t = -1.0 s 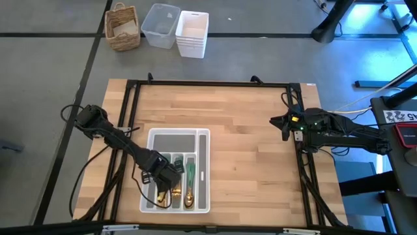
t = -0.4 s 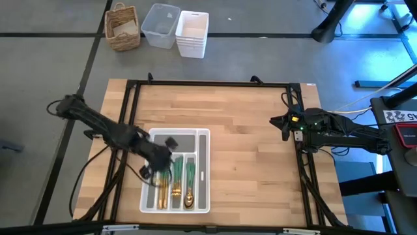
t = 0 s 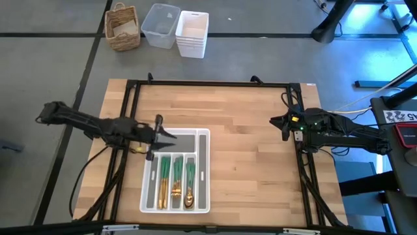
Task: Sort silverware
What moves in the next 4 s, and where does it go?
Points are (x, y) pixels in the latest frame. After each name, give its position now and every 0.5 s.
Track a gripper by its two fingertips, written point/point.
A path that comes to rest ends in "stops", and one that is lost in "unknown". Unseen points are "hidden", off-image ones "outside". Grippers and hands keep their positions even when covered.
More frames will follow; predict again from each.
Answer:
robot's left gripper: (177, 140)/(176, 146) (169, 122)/(170, 127) (168, 120)/(169, 125) (168, 121)/(168, 125) (165, 119)/(166, 123) stops
robot's right gripper: (269, 121)/(271, 119) (269, 121)/(271, 119) (271, 123)/(273, 121) (270, 131)/(271, 129) (269, 137)/(270, 135) stops

